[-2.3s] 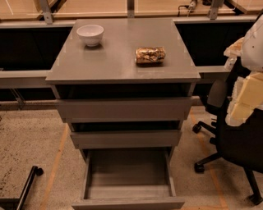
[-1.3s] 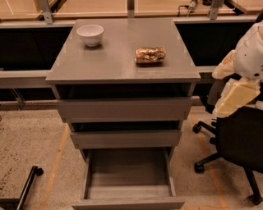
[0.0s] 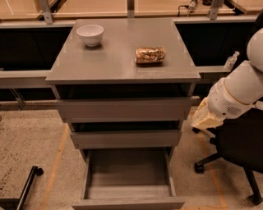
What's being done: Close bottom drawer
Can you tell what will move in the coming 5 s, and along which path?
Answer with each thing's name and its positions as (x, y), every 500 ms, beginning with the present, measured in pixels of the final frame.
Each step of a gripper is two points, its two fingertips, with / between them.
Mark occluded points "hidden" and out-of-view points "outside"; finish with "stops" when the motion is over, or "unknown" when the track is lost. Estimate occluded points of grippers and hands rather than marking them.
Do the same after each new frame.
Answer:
robot gripper with cream fingers: (192, 121)/(193, 126) (183, 136)/(184, 140) (179, 142)/(180, 146) (172, 147)/(173, 150) (169, 150)/(170, 154) (168, 154)/(169, 157) (163, 160)/(164, 163) (160, 165)/(162, 169) (158, 171)/(159, 174) (156, 178)/(158, 181) (156, 181)/(157, 185)

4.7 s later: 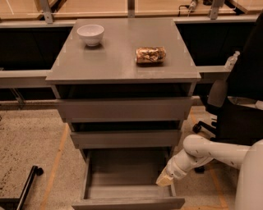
grey bottom drawer: (128, 180) (128, 180) (128, 180) (128, 180) (128, 180) (128, 180) (128, 179) (128, 178) (128, 177) (128, 175) (128, 172)
robot gripper with cream fingers: (157, 181)/(158, 184) (155, 182)/(157, 185) (154, 187)/(156, 190) (154, 195)/(156, 198) (153, 202)/(155, 206) (155, 207)/(157, 208) (155, 205)/(157, 208) (155, 205)/(157, 208) (154, 203)/(156, 207) (153, 200)/(155, 204) (152, 198)/(154, 202)

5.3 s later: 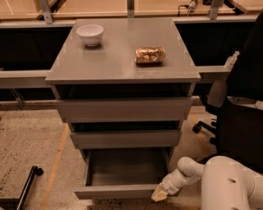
grey bottom drawer: (128, 171) (128, 170) (127, 166) (127, 161) (127, 160) (127, 157) (127, 157) (127, 157) (127, 155) (127, 152) (127, 151)
robot gripper with cream fingers: (152, 196)/(154, 200) (151, 195)/(153, 198) (151, 191)/(153, 194) (150, 187)/(152, 191) (150, 187)/(152, 190) (148, 180)/(149, 183) (147, 178)/(149, 182) (146, 178)/(148, 181) (145, 175)/(147, 178) (145, 171)/(147, 175) (145, 170)/(147, 174)

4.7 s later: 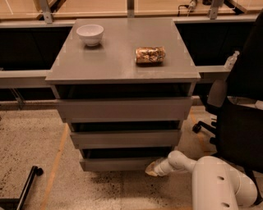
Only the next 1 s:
robot gripper with cream fingers: (145, 170)/(147, 174) (145, 169)/(146, 175) (147, 166)/(144, 178)

